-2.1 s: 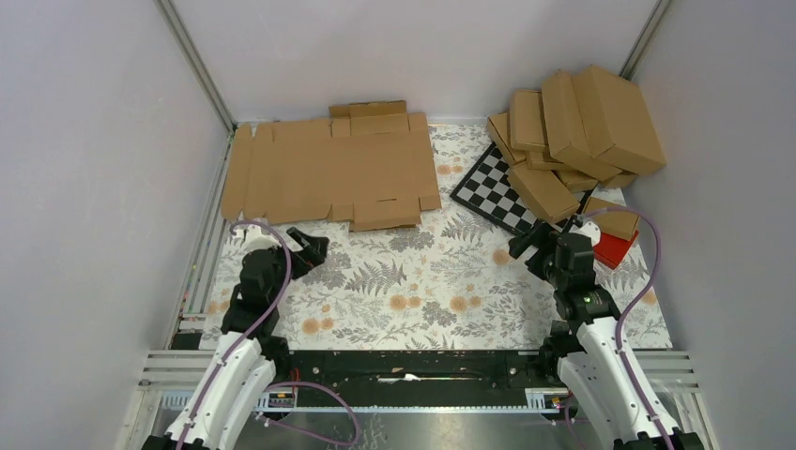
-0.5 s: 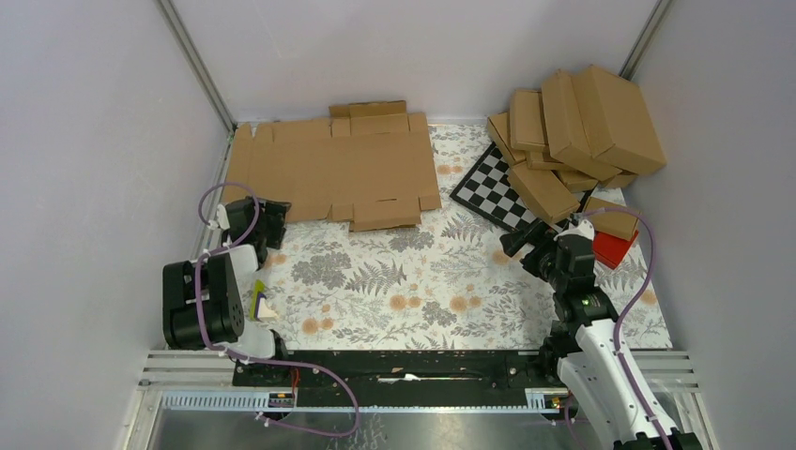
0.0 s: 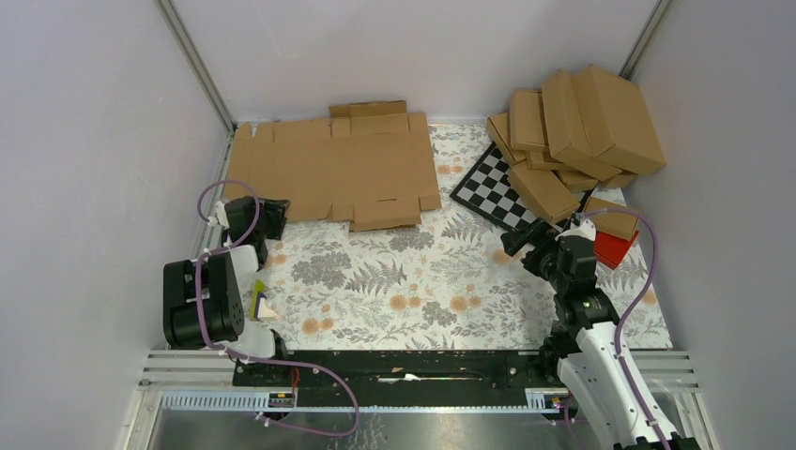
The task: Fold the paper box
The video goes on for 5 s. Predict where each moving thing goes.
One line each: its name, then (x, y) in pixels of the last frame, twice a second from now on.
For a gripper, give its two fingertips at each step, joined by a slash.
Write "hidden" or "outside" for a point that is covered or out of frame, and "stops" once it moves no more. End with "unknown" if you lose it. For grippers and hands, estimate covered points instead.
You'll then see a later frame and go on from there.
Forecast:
brown cardboard box blank: (338, 169) (338, 169) (338, 168) (339, 168) (349, 163) (373, 199) (376, 209) (378, 220) (377, 220) (377, 220) (383, 232)
robot's left gripper: (284, 217)/(286, 201) (288, 226)/(290, 206) (285, 213)/(287, 200) (291, 209)/(291, 207) (296, 188)/(296, 188) (311, 224)/(311, 224) (315, 243)/(315, 243) (307, 242)/(307, 242) (306, 244)/(306, 243) (308, 243)/(308, 243) (307, 258)/(321, 241)
robot's right gripper: (503, 235)/(527, 251) (503, 235)/(527, 251) (503, 235)/(527, 251) (503, 235)/(527, 251) (503, 232)/(527, 247) (494, 242)/(519, 257) (496, 256)/(520, 277) (472, 256)/(493, 272) (456, 251)/(476, 267) (459, 249)/(468, 256) (462, 238)/(462, 238)

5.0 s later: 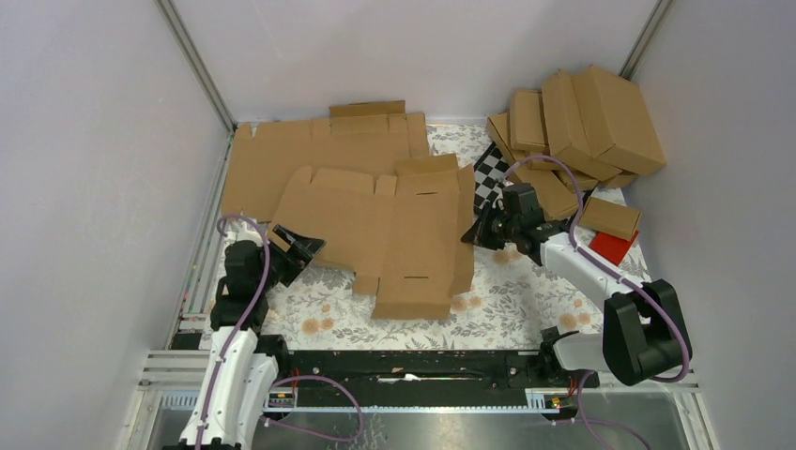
brown cardboard box blank: (383, 232) (395, 237) (401, 260) (402, 261) (403, 261) (408, 257) (410, 257) (411, 257) (406, 236) (402, 208) (409, 214)
robot's left gripper: (307, 259)/(322, 241) (297, 260)/(317, 238) (273, 233)/(302, 214) (280, 247)/(310, 231) (298, 266)/(324, 248) (322, 253)/(333, 244) (321, 246)/(330, 239) (327, 251)/(327, 251) (323, 223)/(323, 223) (321, 211)/(321, 211) (332, 225)/(332, 225)
robot's right gripper: (463, 239)/(463, 239) (480, 244)/(480, 244) (489, 252)/(489, 252) (491, 253)/(491, 253) (491, 256)/(491, 256) (491, 256)/(491, 256) (490, 257)/(492, 257) (487, 262)/(493, 263) (482, 251)/(482, 251) (478, 222)/(478, 222) (485, 240)/(485, 240)

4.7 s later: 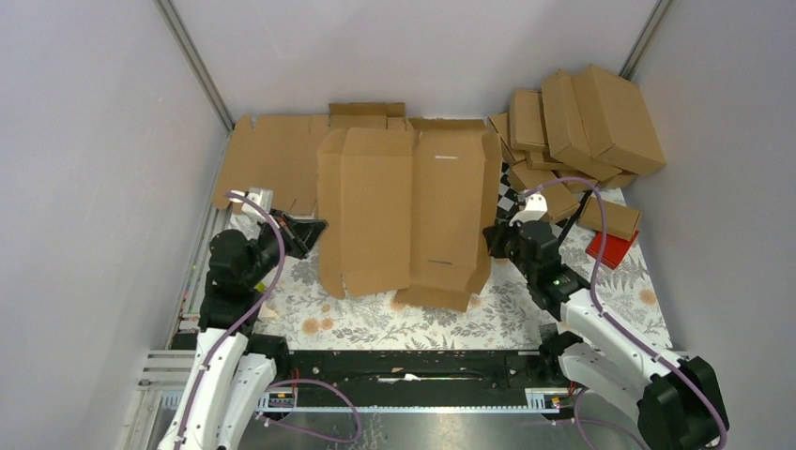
brown cardboard box blank: (408, 211) (410, 216) (412, 218) (413, 223) (413, 229) (413, 229) (413, 229) (408, 231) stops
robot's left gripper: (326, 220)/(326, 220) (330, 219)/(330, 219) (329, 199)/(330, 199) (320, 219)/(320, 219) (318, 225)/(318, 225) (318, 225)/(319, 225) (323, 226)/(323, 226) (314, 227)/(332, 222) (302, 225)/(317, 209) (289, 207)/(305, 194) (300, 172)/(321, 161)
robot's right gripper: (485, 229)/(485, 229) (488, 236)/(488, 236) (503, 227)/(503, 227) (499, 234)/(500, 234) (479, 245)/(506, 247) (438, 289)/(459, 285) (448, 304)/(454, 304) stops

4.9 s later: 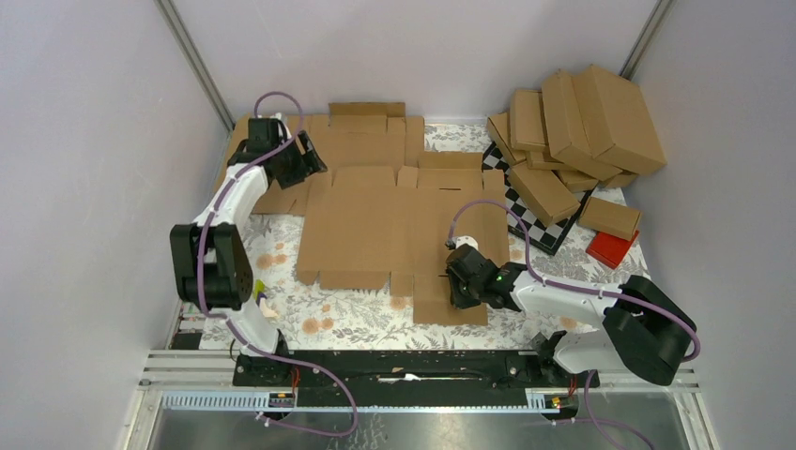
brown cardboard box blank: (405, 234) (411, 237) (417, 240) (420, 241) (419, 236) (417, 226) (413, 218) (409, 222) (408, 223) (409, 222) (411, 217)
robot's left gripper: (303, 179)/(324, 169) (310, 197)/(329, 187) (325, 192)/(329, 187) (338, 196)/(342, 191) (337, 184)/(337, 184) (337, 190)/(337, 190) (329, 202)/(329, 202) (331, 200)/(331, 200) (333, 199)/(333, 199) (336, 199)/(336, 199) (340, 200)/(340, 200)
robot's right gripper: (452, 300)/(455, 300) (456, 303)/(458, 302) (455, 305)/(458, 305) (455, 305)/(458, 305) (447, 303)/(462, 299) (423, 285)/(453, 283) (425, 280)/(445, 298) (420, 278)/(436, 302) (418, 278)/(432, 305) (415, 276)/(426, 299) (418, 268)/(427, 283)

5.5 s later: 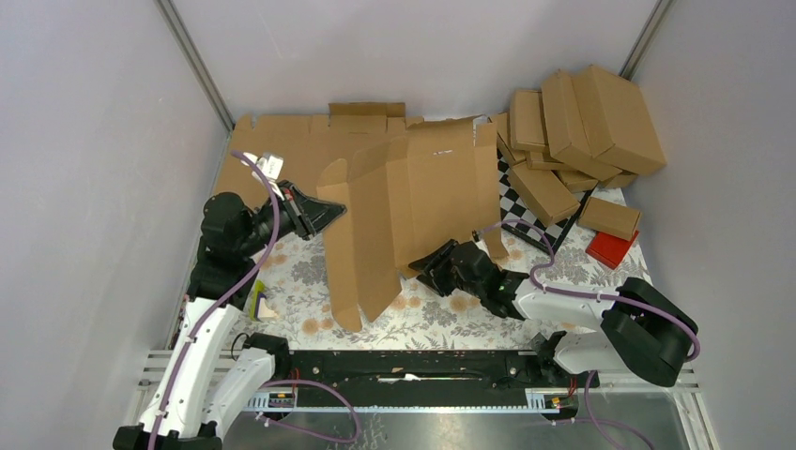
brown cardboard box blank: (414, 213) (423, 230) (427, 241) (430, 240) (430, 240) (430, 240) (431, 238) (423, 236) (417, 239) (415, 236) (413, 232)
robot's left gripper: (345, 206)/(345, 206) (358, 219)/(358, 219) (357, 227)/(357, 227) (354, 226)/(354, 227) (353, 225)/(353, 225) (353, 225)/(353, 225) (355, 219)/(355, 219) (345, 216)/(345, 216) (335, 216)/(335, 216) (331, 216)/(331, 216) (342, 215)/(342, 215)
robot's right gripper: (411, 264)/(418, 275) (408, 254)/(415, 265) (414, 253)/(426, 268) (468, 233)/(498, 241) (506, 248)/(539, 260) (492, 241)/(520, 246) (477, 242)/(496, 242) (492, 235)/(524, 239) (492, 239)/(524, 244) (484, 236)/(513, 241) (468, 237)/(484, 237)

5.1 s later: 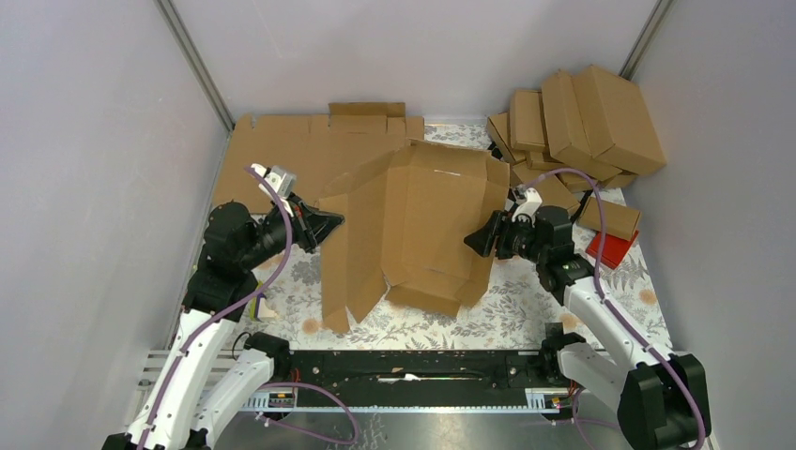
brown cardboard box blank: (413, 231) (411, 231) (410, 229) (409, 213) (406, 188) (404, 196) (402, 210) (402, 214) (406, 216) stops
robot's left gripper: (343, 215)/(343, 215) (345, 217)/(345, 217) (345, 217)/(345, 217) (343, 214)/(343, 214) (339, 186)/(339, 186) (341, 213)/(341, 213) (341, 216)/(341, 216) (346, 218)/(346, 218) stops
robot's right gripper: (465, 239)/(481, 238) (458, 246)/(475, 244) (468, 240)/(484, 239) (483, 230)/(483, 230) (481, 184)/(481, 184) (475, 211)/(475, 211) (473, 211)/(479, 211) (460, 225)/(469, 224) (457, 233)/(471, 231) (453, 238)/(482, 233) (451, 242)/(479, 236)

